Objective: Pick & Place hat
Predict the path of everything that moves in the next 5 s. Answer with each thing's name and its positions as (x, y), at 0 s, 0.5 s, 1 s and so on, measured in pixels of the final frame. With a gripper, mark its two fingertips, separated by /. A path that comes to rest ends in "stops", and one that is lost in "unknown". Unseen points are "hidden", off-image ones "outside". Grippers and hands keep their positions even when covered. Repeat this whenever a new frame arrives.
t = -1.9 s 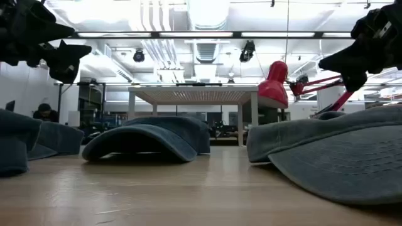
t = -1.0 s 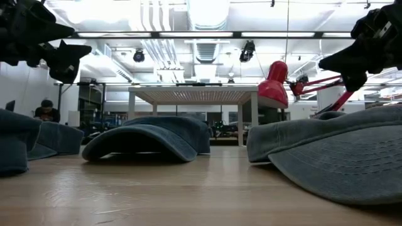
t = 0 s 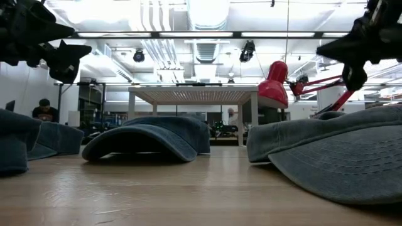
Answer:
gray baseball cap: hidden hidden hidden hidden hidden hidden hidden hidden (308, 119) (303, 46) hidden
robot's right gripper: (317, 48)/(317, 50) (308, 22)/(307, 24) (319, 61)/(320, 62) (337, 71)/(343, 73) (342, 93)/(371, 96) (333, 110)/(372, 116) (322, 133)/(358, 143) (336, 144)/(351, 148) (323, 120)/(324, 121) (322, 58)/(322, 58) outside

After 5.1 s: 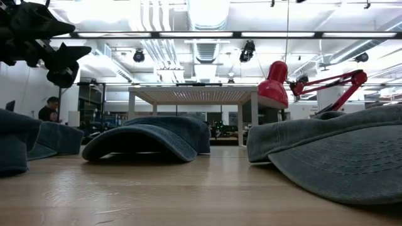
gray baseball cap: hidden (222, 2) (215, 33) (221, 58) (227, 68) (228, 71) (230, 73) stops
robot's right gripper: outside (238, 3)/(238, 3) (235, 32)/(235, 32) (238, 54)/(238, 54) (245, 64)/(245, 64) (247, 70)/(247, 70) (246, 71)/(247, 72) (244, 70)/(249, 73) (243, 63)/(252, 69) (245, 51)/(254, 57) (311, 44)/(321, 50)

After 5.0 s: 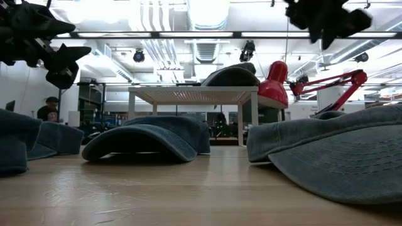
gray baseball cap: hidden hidden hidden hidden hidden hidden hidden hidden (397, 89) (353, 39) (312, 11)
robot's right gripper: (311, 44)/(321, 50) outside outside outside outside outside outside outside outside (386, 8)/(387, 9) outside

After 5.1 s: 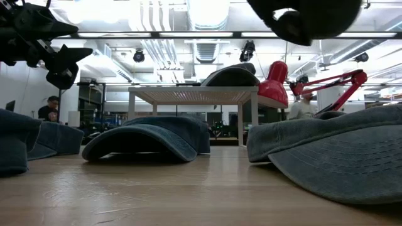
gray baseball cap: (304, 8) (282, 12) (259, 17) (237, 22) (229, 45) (231, 58) (230, 59) (228, 63) stops
robot's left gripper: (88, 48)/(74, 28) (88, 48)/(73, 28) (88, 48)/(74, 28) (89, 48)/(74, 29) (89, 49)/(75, 29) (90, 49)/(76, 30) (90, 49)/(76, 30) (90, 49)/(76, 30) (90, 49)/(76, 30) (92, 51)/(80, 33) (92, 51)/(80, 33)
robot's right gripper: outside outside outside (239, 16)/(239, 16) (230, 39)/(230, 39) (230, 53)/(230, 53) (228, 54)/(228, 54) (225, 54)/(230, 55) (224, 44)/(234, 47) (202, 20)/(209, 23) (191, 48)/(193, 49)

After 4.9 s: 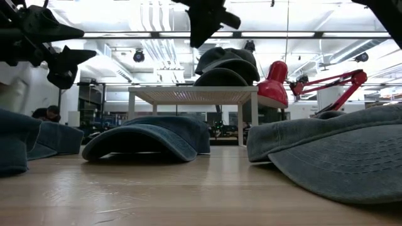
robot's right gripper: (192, 45)/(195, 46) (185, 57)/(185, 57) (183, 62)/(183, 62) (194, 72)/(194, 72) (201, 75)/(201, 75) (198, 39)/(198, 39) outside outside (372, 6)/(391, 22) (342, 102)/(370, 102) (343, 151)/(372, 148)

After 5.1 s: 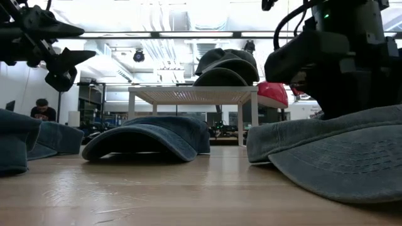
gray baseball cap: (339, 153) (336, 123) (312, 42) hidden hidden hidden (224, 26) (226, 37) (228, 48) (228, 56) (228, 56)
robot's right gripper: (347, 152)/(371, 149) (360, 135)/(361, 135) outside outside outside outside (233, 19)/(234, 19) (229, 39)/(229, 39) (233, 44)/(234, 45) (231, 47)/(234, 48) (227, 43)/(236, 47)

